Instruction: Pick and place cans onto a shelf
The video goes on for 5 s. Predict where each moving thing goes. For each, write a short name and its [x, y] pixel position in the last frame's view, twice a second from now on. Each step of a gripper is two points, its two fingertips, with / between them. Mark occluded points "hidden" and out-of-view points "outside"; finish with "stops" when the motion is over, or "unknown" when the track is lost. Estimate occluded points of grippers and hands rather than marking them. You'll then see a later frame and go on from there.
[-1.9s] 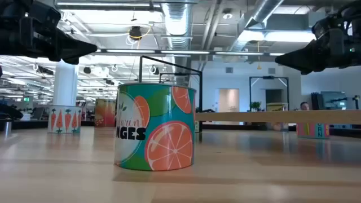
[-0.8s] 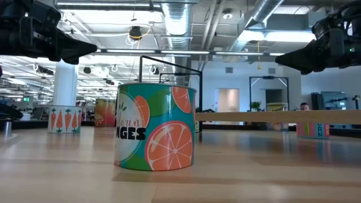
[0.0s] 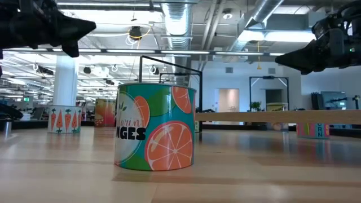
tall red and yellow corn can: [105, 113] [105, 113] [105, 113] [106, 113] [106, 113] [114, 90] [149, 40] [197, 40] [222, 86] [228, 88] [231, 88]
robot's left gripper: [96, 27]/[96, 27] [115, 44]/[115, 44] [114, 72]/[114, 72] [108, 95]/[109, 96] [108, 104]/[108, 105] [113, 80]/[113, 80] [141, 12]/[141, 12] [197, 8]/[197, 8] [221, 64]/[221, 64] [225, 69]/[225, 69] [230, 66]/[230, 66]

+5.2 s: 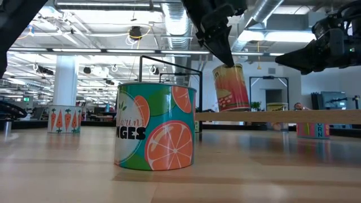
robot's left gripper: [231, 65]/[231, 65] [230, 70]/[230, 70] [236, 67]/[236, 66] [246, 32]/[246, 32] outside [134, 7]/[134, 7] [112, 27]/[112, 27] [107, 30]/[107, 30] stops
robot's right gripper: [277, 60]/[276, 62] [277, 60]/[276, 62] [277, 60]/[276, 62] [277, 60]/[276, 62] [277, 60]/[276, 62] [277, 60]/[276, 62] [277, 59]/[276, 61] [280, 34]/[279, 36] [276, 70]/[276, 70] [289, 99]/[291, 99] [300, 114]/[303, 112]

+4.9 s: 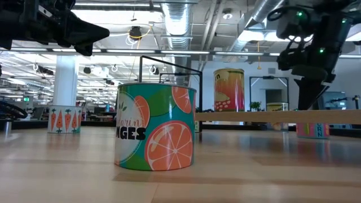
short teal and pink corn can: [313, 126] [349, 126] [346, 126] [343, 126] [337, 122] [310, 102] [284, 82] [278, 88] [272, 94] [268, 98] [268, 98]
robot's right gripper: [299, 112]/[303, 110] [306, 122]/[308, 121] [319, 102]/[319, 100] [336, 117]/[335, 113] [331, 117]/[331, 116] [323, 96]/[322, 96] [286, 69]/[285, 69] [274, 85]/[274, 85] [274, 88]/[271, 88] [268, 62]/[266, 63] [229, 63]/[229, 63]

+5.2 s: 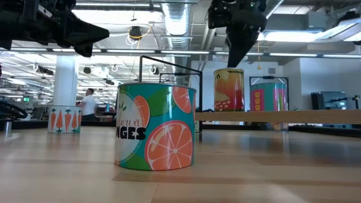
peaches can: [277, 117] [277, 117] [277, 117] [277, 117] [277, 117] [276, 117] [276, 117] [290, 102] [309, 85] [327, 67] [333, 72]
robot's right gripper: [228, 71]/[228, 71] [238, 73]/[238, 73] [228, 53]/[228, 53] [248, 42]/[248, 42] [268, 79]/[269, 79] [269, 99]/[274, 98] [268, 105]/[272, 104] [275, 101]/[276, 101] [287, 83]/[287, 83] [316, 39]/[315, 39] [323, 49]/[322, 50]

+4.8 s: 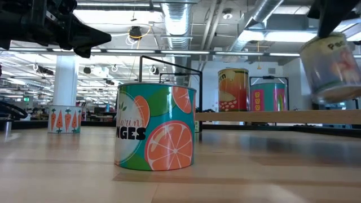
peaches can: [332, 68] [334, 79] [337, 77] [341, 76] [339, 77] stops
robot's right gripper: [322, 39]/[321, 39] [322, 52]/[321, 53] [326, 46]/[324, 49] [327, 45]/[323, 50] [289, 36]/[287, 39] [261, 81]/[261, 81] [273, 84]/[273, 84] [268, 84]/[268, 84] [263, 84]/[263, 84] [266, 85]/[266, 85] [274, 85]/[273, 86]

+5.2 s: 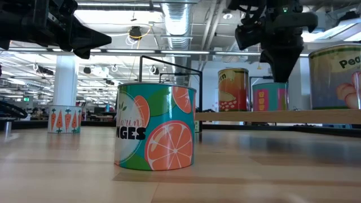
robot's left gripper: [111, 39]/[111, 39] [111, 39]/[111, 39] [111, 39]/[111, 39] [111, 39]/[111, 39] [111, 39]/[111, 39] [111, 39]/[111, 39] [109, 43]/[109, 43] [110, 45]/[110, 45] [102, 52]/[102, 52] [116, 55]/[116, 55] [124, 63]/[124, 63]
robot's right gripper: [280, 89]/[279, 90] [279, 81]/[279, 82] [238, 63]/[238, 63] [231, 70]/[231, 70] [243, 70]/[243, 71] [247, 70]/[247, 70] [234, 34]/[234, 34] [242, 30]/[241, 30] [242, 43]/[242, 43] [244, 42]/[244, 42] [236, 55]/[236, 56]

